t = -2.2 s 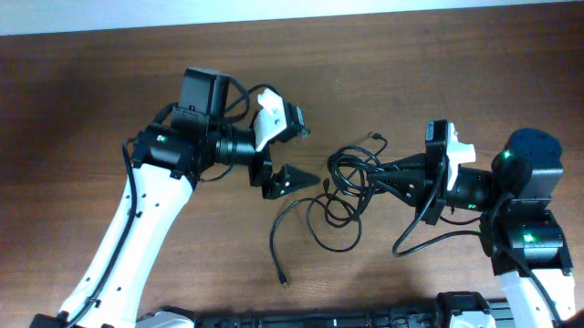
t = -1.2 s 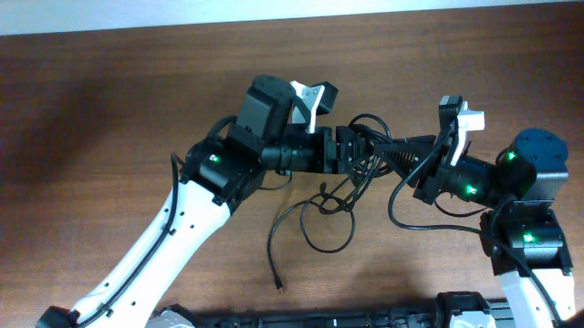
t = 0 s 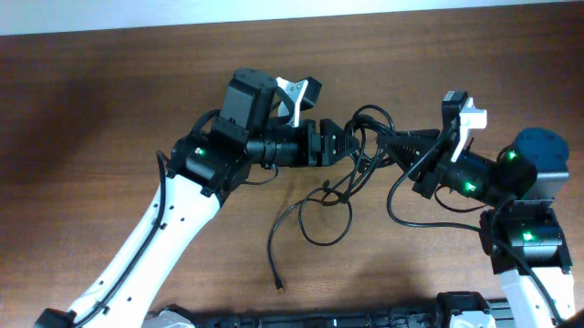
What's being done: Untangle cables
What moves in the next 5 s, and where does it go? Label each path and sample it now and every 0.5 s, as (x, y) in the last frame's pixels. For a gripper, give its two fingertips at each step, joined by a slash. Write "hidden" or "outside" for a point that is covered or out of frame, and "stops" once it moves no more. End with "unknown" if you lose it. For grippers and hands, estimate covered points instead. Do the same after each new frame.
black cable 1: (360, 151) (359, 153) (359, 155) (360, 154) (341, 154) (337, 157) (350, 159) (351, 151) (348, 151) stops
black cable 2: (359, 159) (358, 161) (358, 162) (360, 161) (341, 160) (337, 163) (348, 165) (347, 160) (344, 160) stops
thin black cable 3: (316, 217) (316, 218) (317, 219) (317, 220) (299, 215) (290, 214) (295, 216) (299, 213) stops
robot's left gripper: (333, 147)/(358, 145) (333, 147)/(357, 144) (342, 149)/(365, 149) (360, 149)/(360, 149) (337, 139)/(337, 139) (326, 137)/(326, 137) (340, 136)/(340, 136) (325, 130)/(325, 130) (304, 123)/(304, 123) (319, 137)/(319, 137) (328, 143)/(328, 143)
robot's right gripper: (381, 137)/(381, 136) (380, 137)/(380, 137) (378, 140)/(378, 139) (376, 143)/(376, 143) (373, 147)/(382, 135) (371, 169)/(385, 153) (370, 167)/(371, 166) (389, 163)/(389, 163) (364, 178)/(383, 160) (354, 176)/(364, 146) (352, 172)/(356, 156)

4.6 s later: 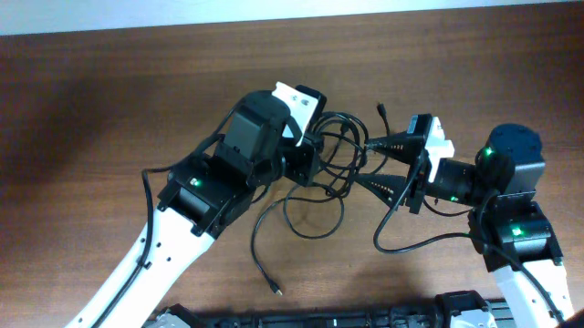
black cable 1: (343, 150) (345, 150) (328, 146) (297, 130) (273, 108) (276, 106) (279, 105) (313, 108) (325, 101) (319, 116) (319, 133)
black cable 2: (340, 159) (342, 160) (330, 155) (307, 142) (294, 126) (296, 132) (298, 137) (325, 143) (336, 133) (342, 135) (349, 140)
thin black cable 3: (300, 215) (300, 217) (297, 218) (285, 203) (284, 184) (288, 177) (293, 170) (328, 176) (340, 168) (356, 159) (371, 154)
robot's left gripper: (322, 139)/(322, 139) (329, 140)/(329, 140) (299, 135)/(299, 135) (274, 128)/(274, 128) (249, 107)/(249, 107) (207, 106)/(207, 106) (242, 109)/(242, 109) (290, 108)/(290, 108) (303, 96)/(303, 96) (265, 127)/(265, 127) (265, 141)/(265, 141)
robot's right gripper: (354, 174)/(364, 144) (352, 173)/(355, 160) (359, 159)/(359, 159) (365, 156)/(373, 152) (358, 159)/(387, 147) (360, 159)/(392, 149) (359, 156)/(390, 140) (351, 161)/(372, 144) (356, 157)/(356, 157) (380, 127)/(380, 126) (385, 115)/(385, 114)

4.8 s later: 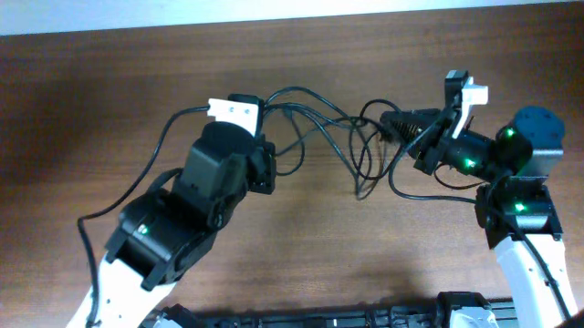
black cable 1: (314, 129) (326, 137) (334, 144) (327, 143) (319, 142) (338, 142) (367, 151) (372, 152) (368, 144) (383, 114) (372, 117)
black cable 2: (345, 138) (354, 143) (361, 147) (356, 154) (352, 160) (362, 162) (377, 170) (382, 171) (382, 166) (400, 146) (395, 153)
thin black cable 3: (368, 153) (375, 157) (378, 160) (368, 165) (358, 170) (364, 175) (375, 185) (380, 189) (381, 189) (396, 178) (385, 171)
robot's left gripper: (262, 138)/(262, 138) (269, 144)/(269, 144) (306, 147)/(306, 147) (291, 146)/(291, 146) (266, 133)/(266, 133) (311, 127)/(311, 127) (339, 138)/(339, 138) (345, 142)/(345, 142) (272, 111)/(324, 128) (207, 119)/(259, 119) (203, 131)/(255, 131)
robot's right gripper: (383, 116)/(383, 116) (387, 111)/(387, 111) (389, 108)/(389, 108) (420, 100)/(420, 100) (409, 129)/(429, 117) (394, 172)/(400, 128) (390, 161)/(401, 114) (374, 133)/(376, 127) (378, 124)/(379, 123) (406, 97)/(407, 97) (387, 97)/(430, 86)

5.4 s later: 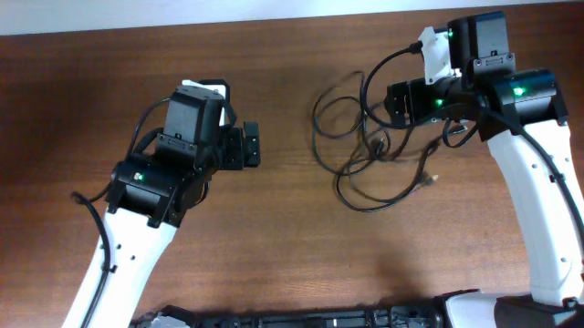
black cable 1: (362, 120) (361, 118) (361, 118) (360, 117) (356, 105) (356, 69) (364, 49) (382, 29) (497, 93) (573, 208) hidden
thin black cable 3: (377, 166) (377, 166) (377, 166) (377, 166) (376, 163) (374, 151) (370, 152) stops
robot's right gripper: (387, 104)/(436, 93) (379, 110)/(426, 100) (368, 95)/(407, 93) (348, 87)/(381, 87) (350, 90)/(350, 90) (362, 24)/(362, 24) outside outside outside outside outside

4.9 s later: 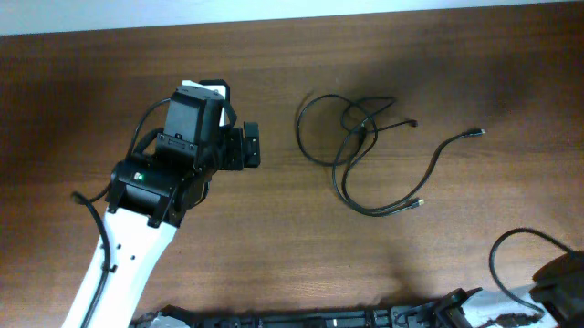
black cable 1: hidden (579, 228) hidden (579, 272) stops
black cable 2: (388, 159) (388, 159) (388, 159) (388, 159) (388, 159) (388, 159) (386, 161) (381, 167) (390, 128) (398, 89) (406, 50)
robot's right gripper: outside outside outside (518, 69)/(551, 90) (393, 87)/(431, 79) (372, 137)/(400, 126) (365, 140)/(391, 129) (356, 147)/(356, 147) (368, 84)/(368, 83) outside outside

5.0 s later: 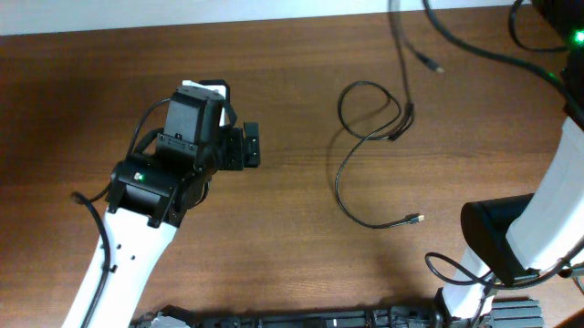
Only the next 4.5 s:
black cable 2: (406, 50) (495, 72) (520, 130) (511, 160) stops
thin black cable 3: (372, 151) (372, 151) (372, 151) (372, 151) (372, 151) (372, 151) (369, 154) (368, 157) (368, 159) (370, 164)
robot's right gripper: outside outside outside outside (543, 65)/(582, 95) (413, 74)/(453, 88) (352, 121)/(381, 130) (357, 129)/(389, 140) (351, 136)/(384, 147) (362, 146)/(363, 146)

